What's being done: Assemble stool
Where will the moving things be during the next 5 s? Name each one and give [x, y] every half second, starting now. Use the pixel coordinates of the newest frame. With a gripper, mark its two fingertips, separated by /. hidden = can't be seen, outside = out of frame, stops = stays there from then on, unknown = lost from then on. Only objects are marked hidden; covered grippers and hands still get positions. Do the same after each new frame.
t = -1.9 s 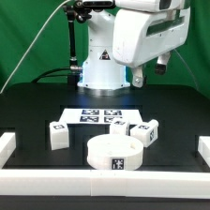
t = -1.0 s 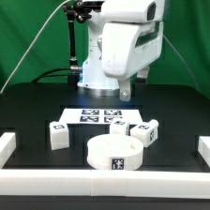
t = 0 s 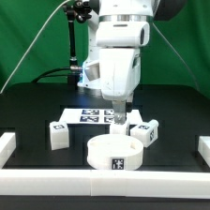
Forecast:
round white stool seat: [115, 152] [115, 152] [115, 152] [115, 152] [115, 152] [115, 152] [115, 152] [115, 152] [135, 156] [160, 160] [181, 164]
gripper: [121, 121]/[126, 112] [120, 130]/[125, 121] [117, 145]/[123, 133] [117, 146]/[122, 134] [114, 147]/[121, 135] [112, 149]/[122, 136] [115, 145]/[120, 139] [115, 145]/[120, 139] [132, 147]/[136, 141] [163, 153]/[165, 146] [181, 157]/[182, 150]

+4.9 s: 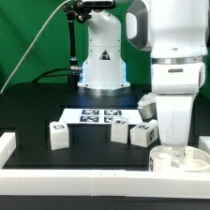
gripper: [180, 157]/[181, 150] [180, 158]/[182, 149] [185, 140]/[187, 127] [139, 127]/[148, 119] [120, 129]/[132, 120] [109, 125]/[137, 119] [109, 125]/[142, 120] [108, 124]/[143, 123] [115, 128]/[146, 130] [115, 129]/[146, 131] [116, 132]/[147, 134]

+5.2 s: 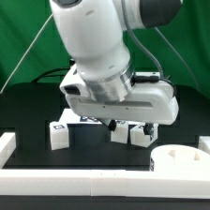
white stool leg: [144, 134] [144, 134] [144, 134] [144, 134] [145, 133] [145, 129] [146, 111] [145, 114] [145, 113] [149, 115] [154, 118]
gripper: [115, 130]/[146, 133] [119, 126]/[151, 129] [122, 131]/[154, 134] [128, 134]/[159, 137] [130, 137]/[156, 140] [135, 137]/[151, 138] [137, 114]/[155, 114] [136, 119]/[154, 117] [136, 117]/[155, 114] [135, 115]/[155, 111] [132, 116]/[153, 112]

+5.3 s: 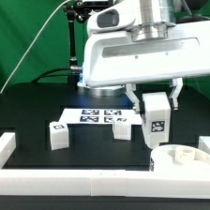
white stool leg: [156, 120] [168, 122] [173, 123] [186, 122] [199, 125] [206, 130] [205, 135] [202, 138] [202, 140] [202, 141] [201, 142]
gripper: [141, 113]/[163, 110] [145, 114]/[167, 111] [163, 115]/[185, 112] [175, 113]/[197, 111] [185, 112]/[207, 109] [203, 121]/outside [198, 124]/outside [193, 127]/outside [194, 130]/outside [192, 131]/outside [192, 130]/outside

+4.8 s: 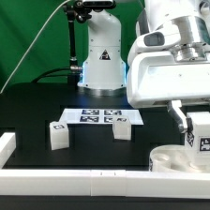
gripper: [192, 130]/outside [192, 131]/outside [182, 121]/outside [180, 111]/outside [175, 109]/outside [175, 111]/outside [182, 113]/outside [181, 114]/outside [173, 116]/outside [182, 122]/outside [185, 130]/outside

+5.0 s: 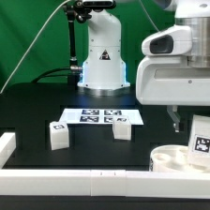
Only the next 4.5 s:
white stool leg: [202, 144] [204, 143] [203, 143] [204, 144] [206, 144] [207, 145] stops
gripper: [185, 130]/outside [192, 134]/outside [192, 134]/outside [199, 132]/outside [202, 132]/[208, 138] [201, 124]/outside [196, 124]/outside [197, 124]/outside [194, 129]/outside [205, 131]/outside

